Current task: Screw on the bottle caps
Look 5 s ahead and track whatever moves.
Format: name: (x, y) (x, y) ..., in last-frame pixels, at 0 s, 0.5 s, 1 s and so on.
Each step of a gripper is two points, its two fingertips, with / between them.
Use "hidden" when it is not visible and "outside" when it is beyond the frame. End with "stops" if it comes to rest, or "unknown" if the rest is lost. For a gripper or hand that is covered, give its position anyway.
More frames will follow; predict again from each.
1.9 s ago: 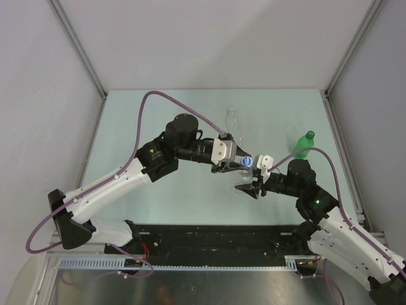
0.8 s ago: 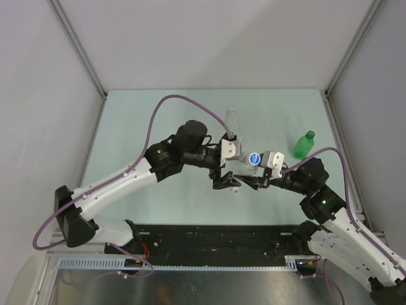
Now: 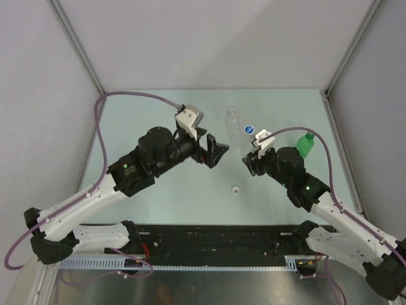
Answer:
clear bottle with blue cap: (248, 142) (246, 141) (245, 141) (243, 140) (243, 140) (243, 140) (243, 141) (243, 144) (244, 152) (244, 163) (243, 169)
robot's left gripper: (208, 131)/(228, 145) (220, 125)/(244, 133) (226, 125)/(249, 131) (228, 125)/(247, 129) (231, 126)/(247, 130) (234, 128)/(245, 130) (238, 130)/(244, 131) (238, 132)/(245, 134) (244, 140)/(250, 144) (242, 151)/(246, 156) (240, 162)/(244, 167)
robot's right gripper: (243, 159)/(252, 151) (241, 152)/(251, 146) (238, 150)/(248, 143) (238, 150)/(248, 143) (239, 151)/(249, 145) (239, 151)/(249, 144) (239, 152)/(249, 146) (239, 155)/(248, 148) (238, 165)/(245, 156) (237, 177)/(243, 167) (238, 184)/(242, 174)

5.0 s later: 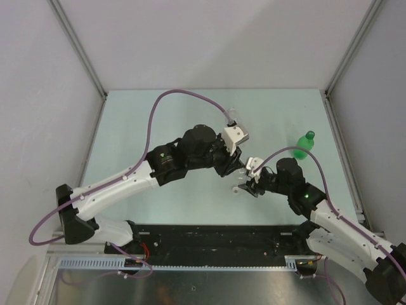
clear bottle with blue cap: (243, 170) (245, 173) (244, 173) (244, 167) (244, 150) (245, 142) (242, 146) (240, 148) (238, 156) (237, 166) (236, 170)
robot's left gripper: (241, 162)/(244, 167) (252, 164)/(253, 171) (253, 164)/(252, 186) (242, 166)/(245, 190) (206, 139)/(227, 153) (225, 132)/(242, 143) (230, 131)/(245, 144) (231, 133)/(244, 143) (234, 142)/(240, 148) (230, 153)/(235, 160) (230, 156)/(234, 163)
robot's right gripper: (238, 185)/(242, 174) (237, 185)/(240, 173) (235, 181)/(238, 168) (233, 179)/(236, 165) (238, 154)/(245, 145) (239, 152)/(247, 144) (233, 161)/(239, 151) (232, 162)/(238, 152) (231, 171)/(235, 160) (230, 181)/(232, 169) (231, 182)/(232, 170)

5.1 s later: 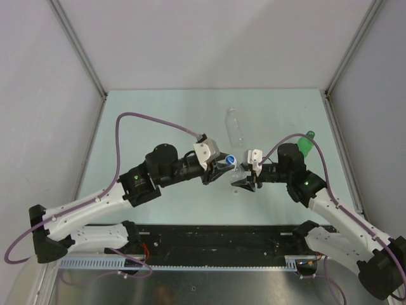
clear bottle with blue cap: (236, 171) (237, 176) (236, 165) (235, 145) (236, 143) (236, 142) (235, 142) (235, 142) (234, 142) (235, 144) (237, 153)
robot's left gripper: (230, 157)/(234, 165) (231, 165)/(233, 180) (219, 160)/(226, 185) (204, 130)/(223, 143) (215, 132)/(235, 137) (218, 132)/(234, 135) (222, 134)/(235, 137) (223, 134)/(233, 136) (225, 134)/(232, 136) (226, 136)/(232, 139) (231, 143)/(236, 148)
robot's right gripper: (231, 183)/(232, 171) (234, 187)/(234, 174) (233, 180)/(233, 167) (234, 159)/(240, 149) (236, 153)/(243, 144) (236, 153)/(244, 144) (236, 153)/(243, 144) (235, 154)/(243, 144) (235, 154)/(243, 145) (234, 158)/(241, 148) (235, 168)/(240, 158)

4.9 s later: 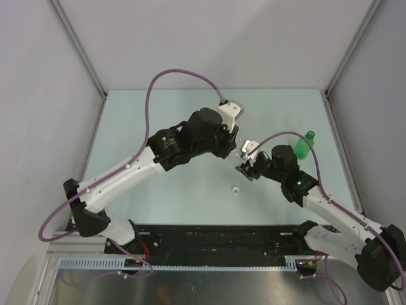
clear bottle with blue cap: (237, 151) (239, 163) (241, 168) (243, 172) (242, 175) (242, 177) (241, 179) (239, 152) (239, 125) stops
robot's left gripper: (230, 142)/(236, 146) (235, 154)/(239, 159) (239, 164)/(241, 171) (243, 169)/(242, 177) (243, 173)/(240, 180) (242, 173)/(237, 182) (238, 169)/(226, 194) (218, 127)/(228, 149) (208, 109)/(232, 120) (222, 107)/(246, 110) (230, 108)/(248, 109)
robot's right gripper: (235, 167)/(241, 157) (238, 177)/(240, 166) (241, 185)/(241, 173) (242, 185)/(242, 173) (242, 186)/(241, 174) (241, 189)/(240, 177) (237, 186)/(235, 173) (235, 167)/(238, 155) (237, 139)/(246, 132) (236, 136)/(247, 131) (237, 134)/(247, 129)

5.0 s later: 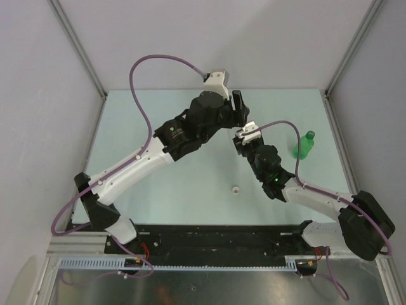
clear bottle with blue cap: (239, 124) (239, 124) (239, 124) (240, 127) (243, 137) (245, 144) (247, 151) (248, 156) (249, 162) (250, 171) (250, 168)
robot's left gripper: (230, 109)/(248, 110) (232, 113)/(245, 113) (236, 113)/(244, 113) (235, 115)/(242, 116) (240, 122)/(247, 125) (244, 130)/(249, 134) (245, 142)/(249, 148) (252, 149)/(253, 157) (255, 156)/(254, 164) (255, 165)/(251, 175) (255, 166)/(245, 190)
robot's right gripper: (237, 134)/(247, 129) (237, 134)/(247, 129) (237, 134)/(248, 129) (235, 137)/(245, 132) (235, 148)/(243, 140) (234, 158)/(239, 149) (235, 167)/(239, 157) (238, 170)/(240, 158) (238, 173)/(240, 161) (239, 184)/(239, 172) (238, 181)/(237, 168)

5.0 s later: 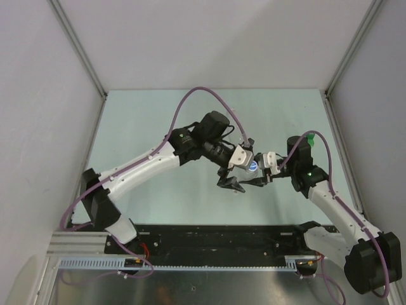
clear bottle with blue cap: (251, 170) (245, 146) (239, 132) (238, 126) (237, 125) (237, 125) (238, 129) (241, 141) (245, 153) (245, 165) (245, 170)
robot's left gripper: (256, 166)/(245, 190) (227, 131)/(237, 154) (199, 122)/(221, 132) (213, 108)/(237, 108) (226, 111)/(242, 111) (228, 114)/(238, 114) (230, 115)/(237, 116) (238, 126)/(244, 130) (248, 141)/(251, 148) (249, 157)/(248, 166) (249, 155)/(244, 180)
robot's right gripper: (238, 181)/(237, 168) (238, 157)/(241, 145) (234, 143)/(242, 133) (237, 137)/(247, 130) (237, 136)/(247, 129) (237, 136)/(247, 129) (237, 137)/(246, 130) (236, 154)/(242, 145) (237, 169)/(240, 158) (237, 178)/(238, 166) (237, 183)/(236, 171)

